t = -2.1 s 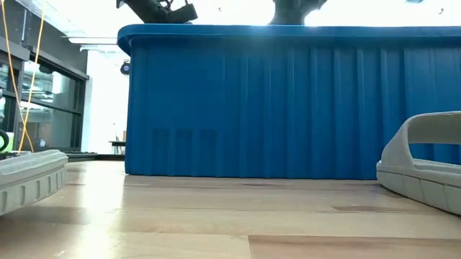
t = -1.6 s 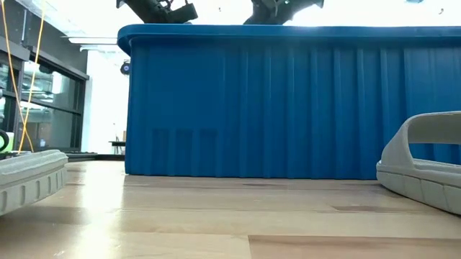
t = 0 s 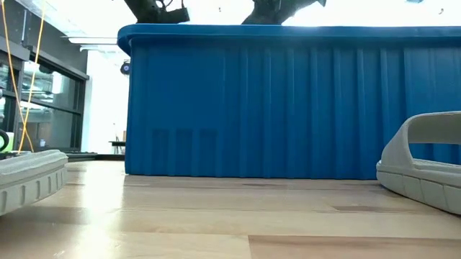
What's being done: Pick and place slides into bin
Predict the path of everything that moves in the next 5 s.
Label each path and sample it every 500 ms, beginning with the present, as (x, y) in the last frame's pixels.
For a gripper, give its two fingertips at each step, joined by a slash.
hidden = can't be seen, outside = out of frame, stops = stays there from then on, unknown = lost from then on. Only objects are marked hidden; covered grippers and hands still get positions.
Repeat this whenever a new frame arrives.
grey slide sandal: (29, 181) (29, 181) (29, 181) (29, 181) (29, 181) (29, 181) (29, 181) (29, 181) (29, 180) (35, 176) (41, 171)
left gripper: (166, 58)/(183, 54) (153, 30)/(171, 30) (155, 8)/(165, 4) outside outside outside outside outside outside outside outside
right gripper: (233, 35)/(252, 43) (247, 20)/(260, 26) (266, 4)/(295, 10) outside outside outside outside outside outside outside outside

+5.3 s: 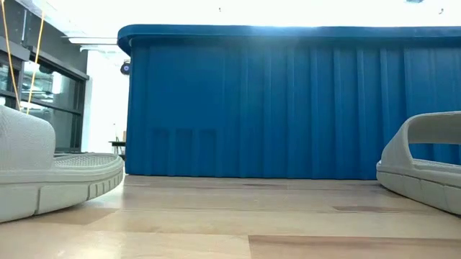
grey slide sandal: (45, 168) (42, 165) (54, 32) hidden hidden (210, 1) (227, 5) (241, 2) (244, 4) (242, 7) (241, 8)
right gripper: outside outside outside outside outside outside outside outside (298, 5)/(311, 0) (293, 12)/(303, 1) (287, 17)/(294, 2)

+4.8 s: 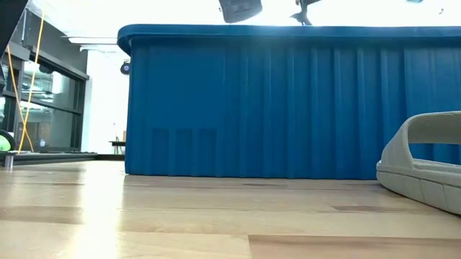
grey slide sandal: (241, 8) (241, 9) (244, 8) (245, 8) (252, 15) (272, 33) (291, 50) hidden hidden hidden hidden
right gripper: (290, 17)/(296, 2) (284, 17)/(291, 2) (279, 23)/(285, 2) (275, 21)/(275, 3) (281, 20)/(275, 9) (294, 30)/(293, 21) (307, 40)/(312, 34) (317, 45)/(323, 39) (326, 49)/(331, 43) (333, 52)/(339, 46) (333, 52)/(339, 46)

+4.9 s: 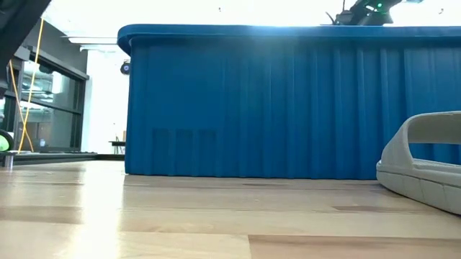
grey slide sandal: hidden hidden (314, 61) (314, 59) (314, 58) (314, 58) (314, 58) (310, 58) (307, 57) (307, 56) (305, 52)
left gripper: outside (301, 49)/(326, 45) (296, 58)/(321, 51) (296, 62)/(316, 52) (297, 62)/(314, 53) (299, 61)/(311, 54) (300, 60)/(308, 55) (296, 60)/(303, 55) (292, 59)/(300, 55) (291, 58)/(299, 54) (292, 53)/(300, 49)
right gripper: (333, 52)/(339, 46) (333, 52)/(339, 46) (333, 52)/(339, 46) (333, 50)/(338, 44) (333, 49)/(337, 42) (332, 50)/(335, 40) (331, 50)/(333, 37) (332, 36)/(328, 21) (335, 22)/(330, 7) (351, 12)/(355, 1) (352, 9)/(358, 0)

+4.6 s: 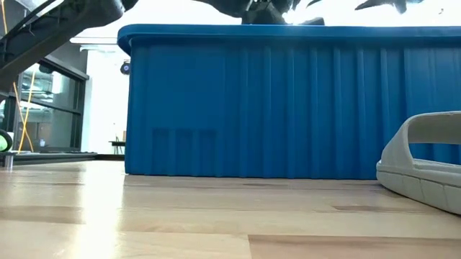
grey slide sandal: (307, 56) (304, 51) (300, 46) (290, 41) (291, 35) (293, 32) (295, 30) (297, 23) (299, 20) (310, 20) (334, 29)
left gripper: (291, 58)/(299, 53) (292, 52)/(300, 48) (290, 46)/(298, 43) (282, 45)/(290, 41) (283, 43)/(291, 39) (284, 42)/(292, 38) (285, 41)/(292, 37) (286, 37)/(294, 33) (281, 34)/(292, 27) (267, 30)/(279, 18) (254, 23)/(263, 9)
right gripper: (354, 10)/(360, 0) (352, 8)/(358, 0) (346, 7)/(352, 0) (328, 4)/(337, 0) outside outside outside outside outside outside outside

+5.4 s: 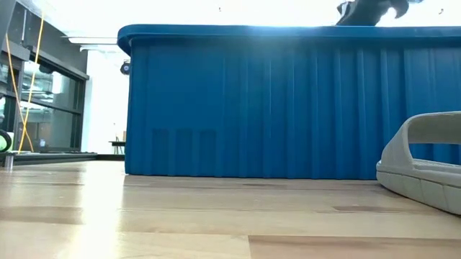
grey slide sandal: (358, 40) (378, 61) (382, 65) (382, 65) hidden hidden hidden hidden hidden hidden hidden
right gripper: (346, 36)/(353, 32) (365, 53)/(373, 49) (372, 59)/(380, 55) (374, 62)/(382, 58) (375, 64)/(384, 61) (375, 66)/(387, 63) (374, 66)/(391, 65) (370, 62)/(390, 63) (352, 39)/(369, 45) (340, 21)/(345, 10) (333, 33)/(356, 33)

